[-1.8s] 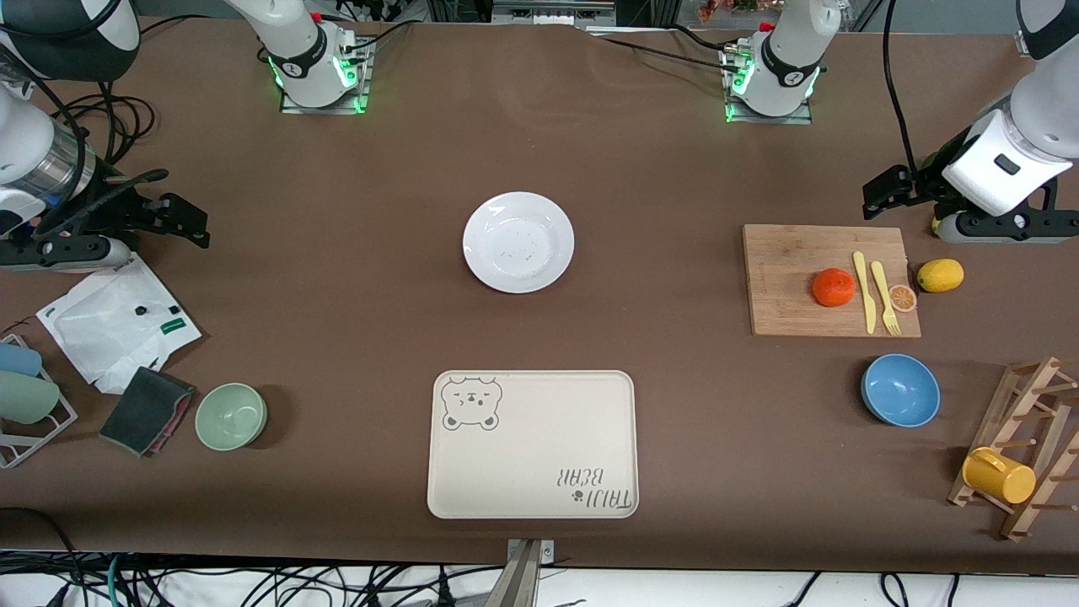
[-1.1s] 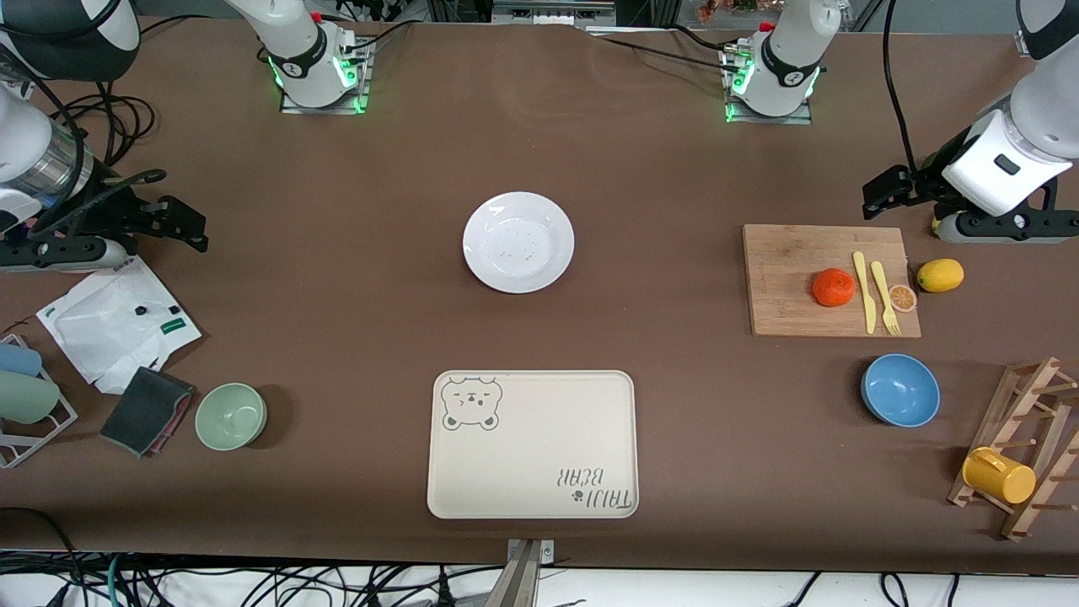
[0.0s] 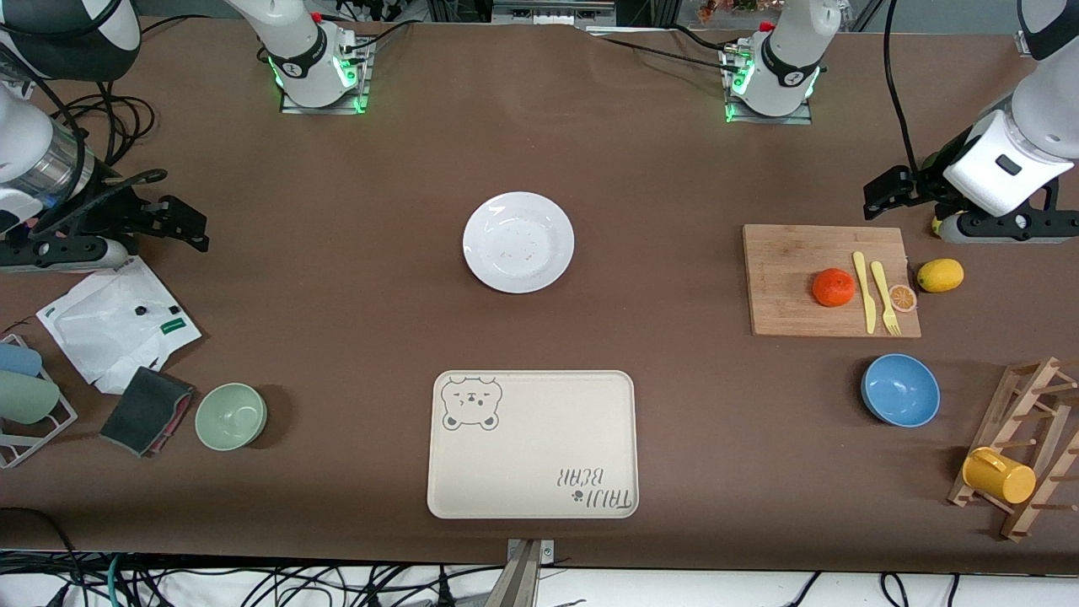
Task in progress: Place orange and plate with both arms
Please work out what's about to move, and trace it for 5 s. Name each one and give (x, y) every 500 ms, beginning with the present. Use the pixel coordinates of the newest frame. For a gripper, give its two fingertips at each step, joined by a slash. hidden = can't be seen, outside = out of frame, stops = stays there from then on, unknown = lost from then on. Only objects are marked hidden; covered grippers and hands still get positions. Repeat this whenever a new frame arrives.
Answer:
robot's left gripper: (869, 212)/(934, 212) (870, 212)/(936, 212) (871, 213)/(937, 212) (872, 213)/(938, 212) (872, 213)/(938, 212) (872, 213)/(938, 212) (870, 217)/(935, 216) (876, 249)/(935, 247) (839, 287)/(891, 286) (826, 286)/(875, 287) (824, 283)/(871, 282)

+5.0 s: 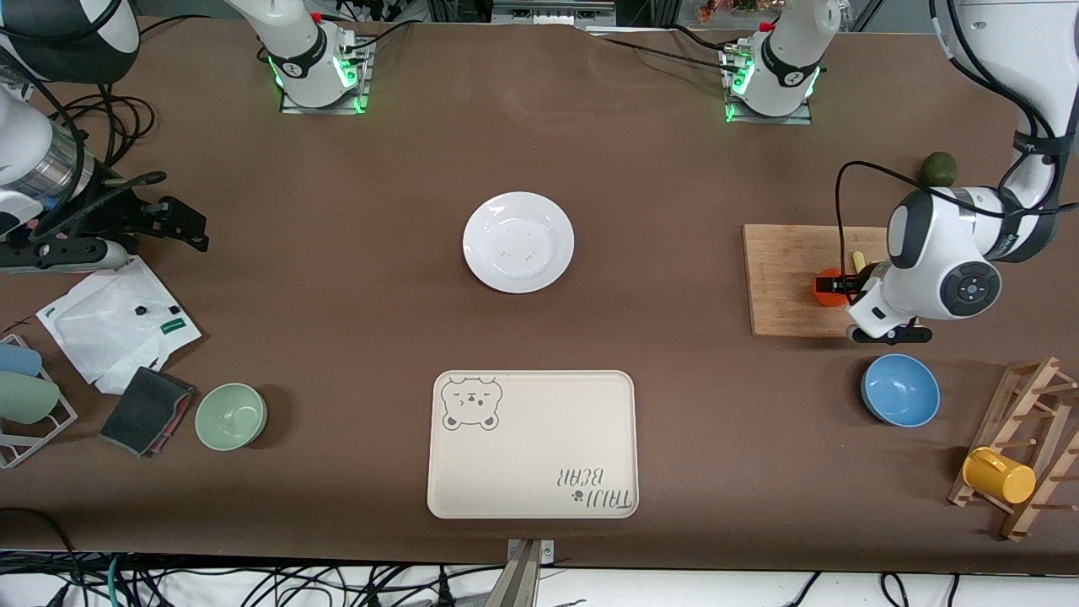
orange: (833, 287) (833, 287) (831, 287) (829, 287) (820, 285) (775, 277) (709, 258) (591, 224) (521, 227) (515, 240) (514, 241)
robot's left gripper: (824, 283)/(871, 282) (814, 286)/(859, 284) (814, 288)/(856, 287) (811, 287)/(853, 286) (812, 285)/(847, 284) (803, 288)/(841, 289) (691, 264)/(731, 257) (566, 222)/(604, 213) (507, 228)/(540, 217) (500, 242)/(532, 230) (515, 260)/(554, 243)

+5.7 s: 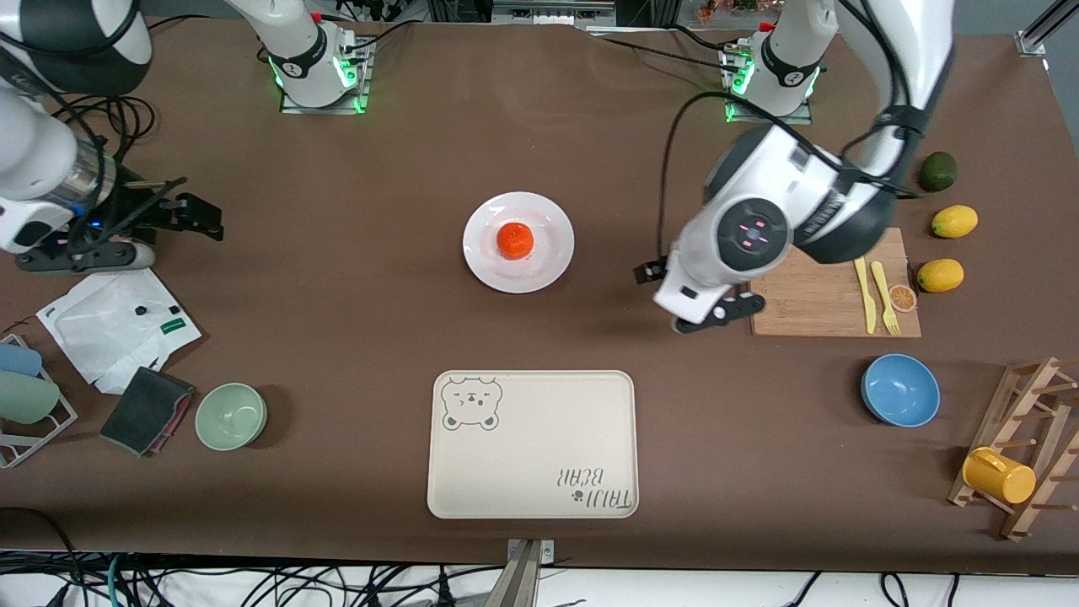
robot's left gripper: (650, 271)/(702, 257) (766, 271)/(824, 272) (872, 242)/(938, 255) (882, 218)/(944, 231) (877, 191)/(943, 205) (886, 199)/(955, 212) (895, 210)/(964, 221) (889, 197)/(952, 209) (895, 188)/(961, 201) (883, 185)/(949, 197) (868, 191)/(935, 201)
robot's right gripper: (156, 239)/(217, 236) (213, 237)/(272, 227) (259, 253)/(310, 243) (329, 257)/(367, 248) (387, 258)/(417, 249) (432, 255)/(457, 248) (447, 246)/(470, 238) (455, 245)/(477, 237) (463, 243)/(482, 236) (472, 242)/(486, 236) (478, 240)/(483, 238)

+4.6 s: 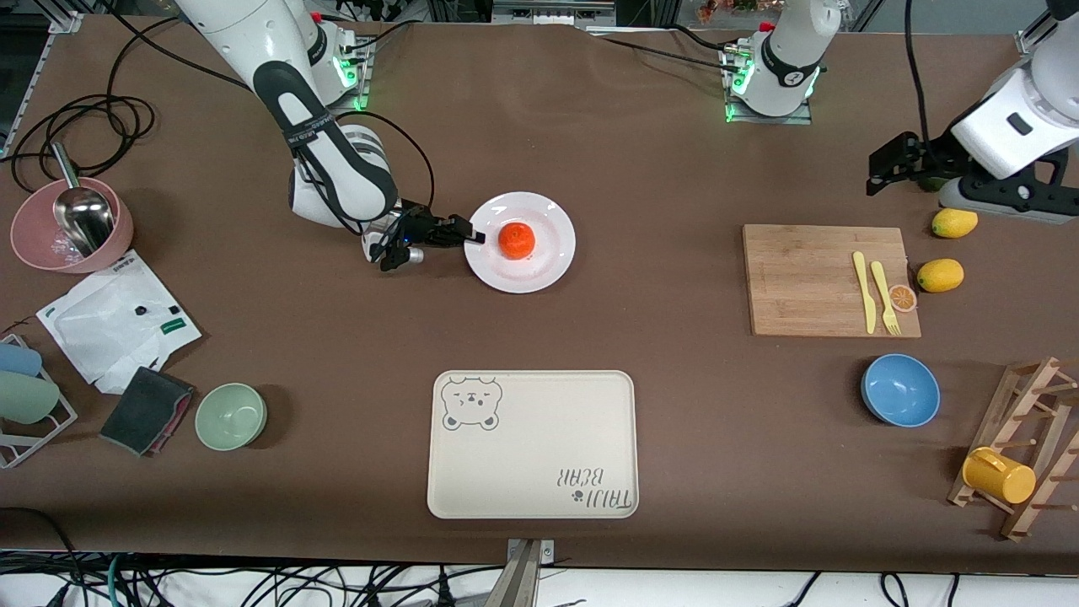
orange: (516, 241) (518, 242) (520, 266) (522, 291) (530, 333) (534, 381) (525, 427) (533, 432) stops
white plate: (519, 241) (523, 242) (524, 267) (526, 292) (533, 336) (537, 384) (530, 431) stops
robot's left gripper: (871, 189)/(937, 200) (868, 191)/(934, 201) (875, 196)/(941, 204) (882, 201)/(948, 208) stops
robot's right gripper: (475, 242)/(485, 237) (479, 240)/(482, 238) (483, 243)/(484, 243) (480, 276)/(481, 276) (493, 312)/(494, 312) (493, 366)/(494, 366) (485, 408)/(486, 409) (495, 411)/(496, 411) (483, 415)/(491, 417) (470, 409)/(491, 409) (415, 392)/(447, 381)

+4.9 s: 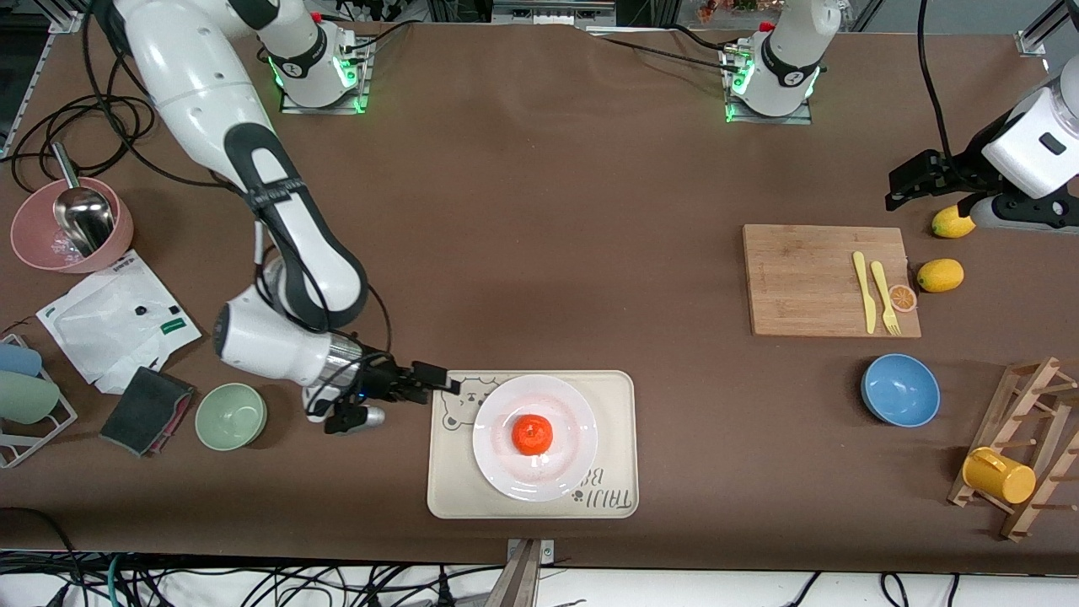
robot's right gripper: (426, 396)/(457, 387) (325, 332)/(365, 310) (225, 248)/(281, 229) (171, 218)/(235, 202) (152, 223)/(217, 209) (149, 224)/(213, 210) (142, 219)/(207, 207) (134, 215)/(198, 203) (121, 214)/(188, 204) stops

